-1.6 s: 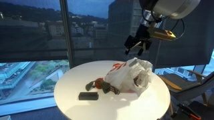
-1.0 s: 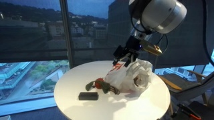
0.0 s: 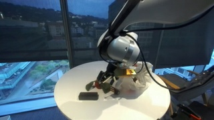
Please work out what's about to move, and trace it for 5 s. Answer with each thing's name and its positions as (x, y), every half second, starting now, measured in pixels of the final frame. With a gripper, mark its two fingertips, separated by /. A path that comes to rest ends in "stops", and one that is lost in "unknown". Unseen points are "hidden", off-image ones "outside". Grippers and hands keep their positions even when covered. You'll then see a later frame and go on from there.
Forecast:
red plush vegetable with green leaves: (99, 85) (99, 84) (98, 83) (98, 82) (99, 77) (102, 66) (109, 53) (116, 48) (124, 49) (137, 51) (139, 58)
gripper: (111, 84)/(100, 86) (106, 85)/(96, 88) (105, 82)/(97, 86) (104, 83)/(100, 85) (104, 81)/(103, 81) (107, 68)/(106, 68) (114, 55)/(113, 55) (121, 50)/(119, 50) (128, 49)/(127, 49) (146, 52)/(145, 52) (164, 63)/(162, 63)

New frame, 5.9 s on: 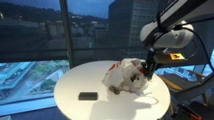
gripper: (149, 75)/(148, 75) (141, 71)/(140, 71) (142, 68)/(137, 70) (154, 67)/(144, 72) (148, 61)/(137, 64) (131, 66)/(121, 68) (124, 80)/(114, 84) (121, 88)/(112, 94) (123, 91)/(114, 98) (122, 97)/(112, 102) (120, 95)/(111, 101)

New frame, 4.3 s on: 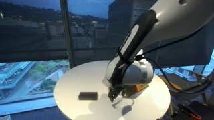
small brown striped snack bar: (114, 90) hidden hidden (114, 90) (114, 90) (114, 90) (114, 91) (114, 91) (117, 93) (120, 94) (123, 94)
gripper: (122, 96)/(112, 101) (120, 96)/(111, 102) (120, 92)/(112, 99) (122, 90)/(114, 96) (119, 88)/(111, 94) (115, 90)/(110, 93) (116, 91)/(113, 93) (122, 94)/(118, 96) (127, 96)/(117, 100) (124, 97)/(118, 100) (125, 98)/(122, 100)

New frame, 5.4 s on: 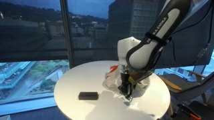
white plastic bag with red print: (127, 79) (130, 77) (130, 76) (130, 76) (130, 76) (130, 76) (130, 76) (130, 77) (130, 77) (129, 78) (128, 81)
small brown striped snack bar: (127, 96) (139, 77) (148, 65) (155, 66) hidden hidden hidden hidden (152, 83) stops
gripper: (131, 96)/(127, 98) (139, 72)/(135, 73) (153, 60)/(149, 59) (160, 61)/(156, 60) (158, 74)/(154, 74) (146, 72)/(142, 72) (141, 65)/(137, 65) (151, 59)/(141, 61) (147, 56)/(136, 58) (134, 61)/(123, 63) (126, 77)/(114, 78)

